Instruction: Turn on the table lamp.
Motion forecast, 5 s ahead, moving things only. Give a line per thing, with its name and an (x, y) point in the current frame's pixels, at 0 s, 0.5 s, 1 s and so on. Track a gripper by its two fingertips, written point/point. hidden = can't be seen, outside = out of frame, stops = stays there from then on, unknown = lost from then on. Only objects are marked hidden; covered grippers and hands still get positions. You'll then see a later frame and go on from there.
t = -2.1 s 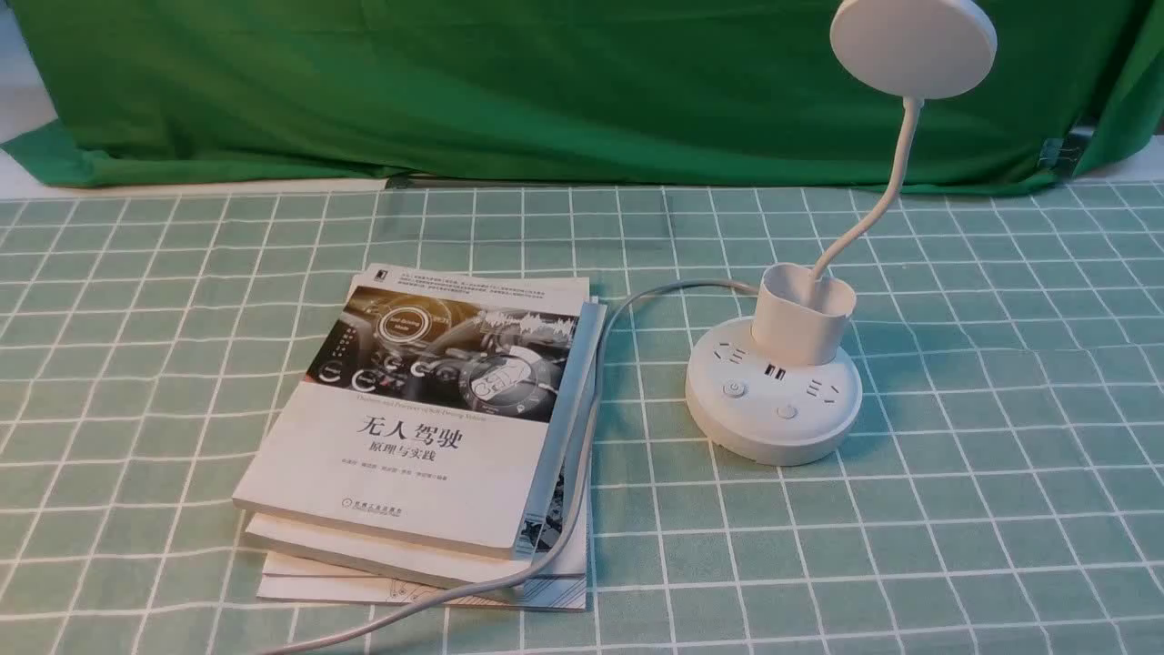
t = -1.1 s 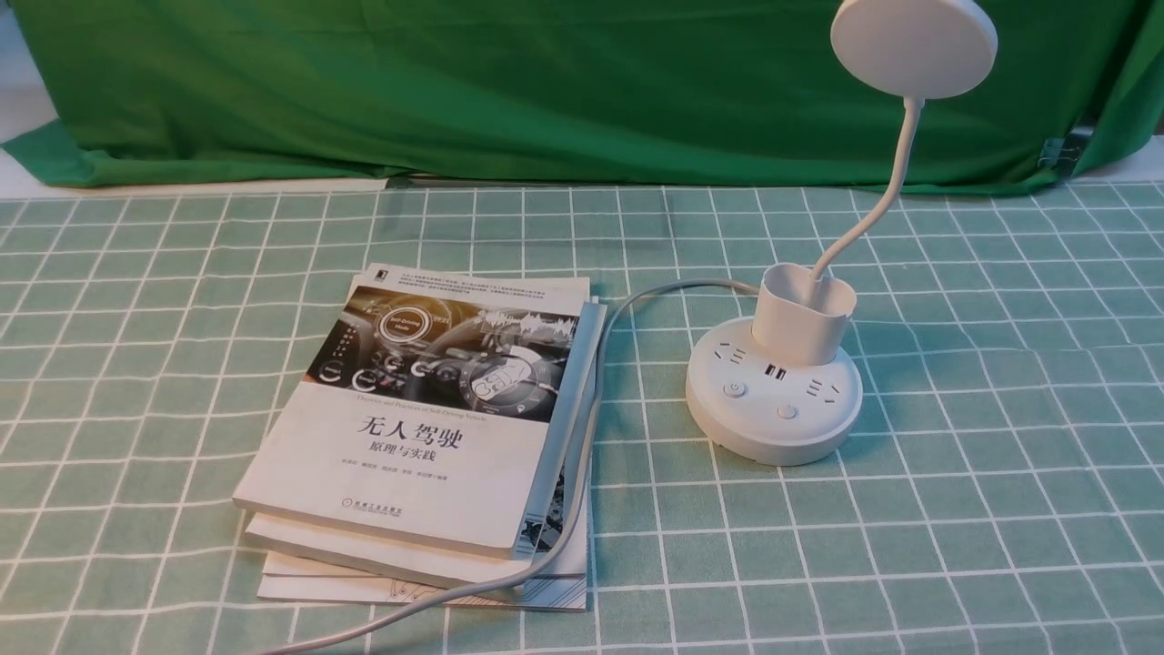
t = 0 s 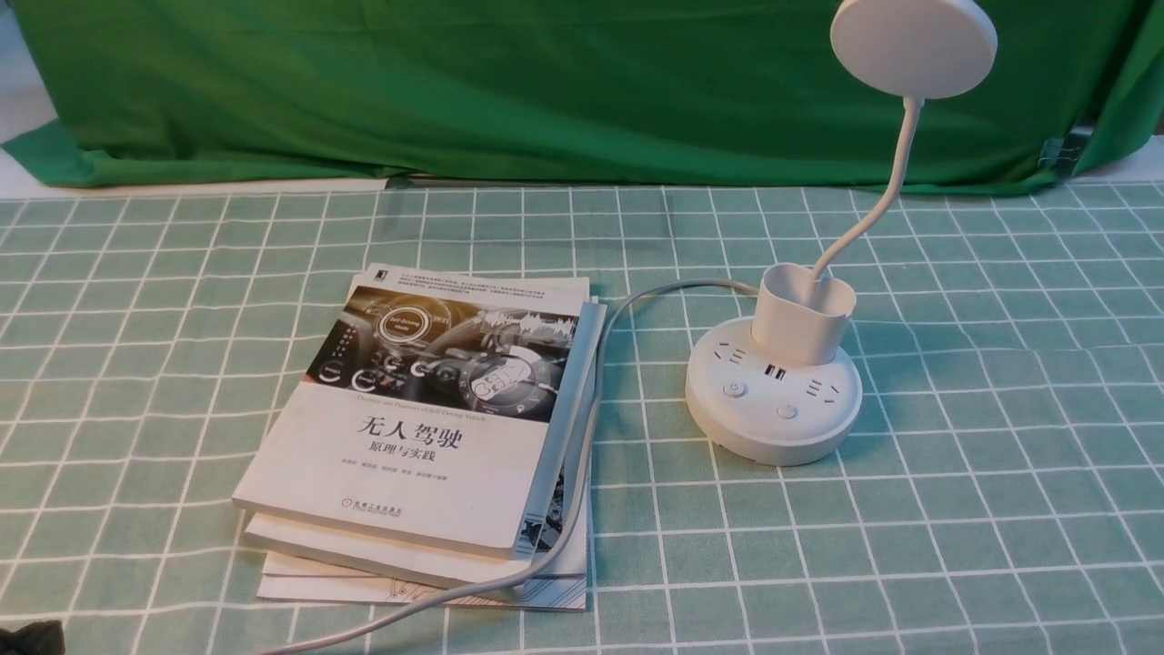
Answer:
robot's left gripper: (49, 637)/(53, 637) (52, 630)/(56, 631) (52, 630)/(56, 630) (52, 630)/(56, 630) (52, 630)/(56, 630) (52, 630)/(56, 630) (52, 630)/(56, 630) (12, 592)/(17, 592) outside outside outside
robot's right gripper: outside (1102, 398)/(1107, 396) (929, 418)/(932, 415) (921, 406)/(925, 404) (856, 410)/(860, 408) (820, 404)/(824, 403) (797, 397)/(800, 396) (790, 402)/(794, 401) (787, 394)/(791, 392) (783, 393)/(787, 392) (777, 400)/(780, 399)

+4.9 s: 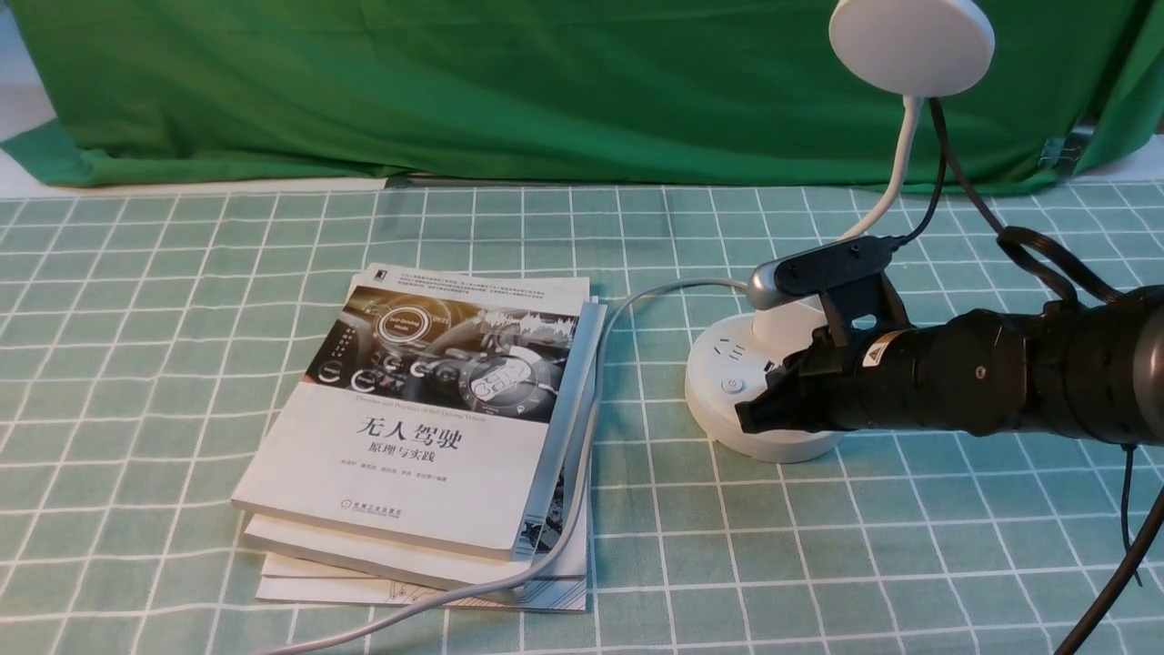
white table lamp: (826, 251) (842, 271) stops
robot's right gripper: (777, 400)/(780, 399) (790, 405)/(794, 404) (796, 415)/(799, 413) (777, 418)/(780, 417) (869, 309)/(873, 308) (1130, 422)/(1137, 419) outside outside outside outside outside

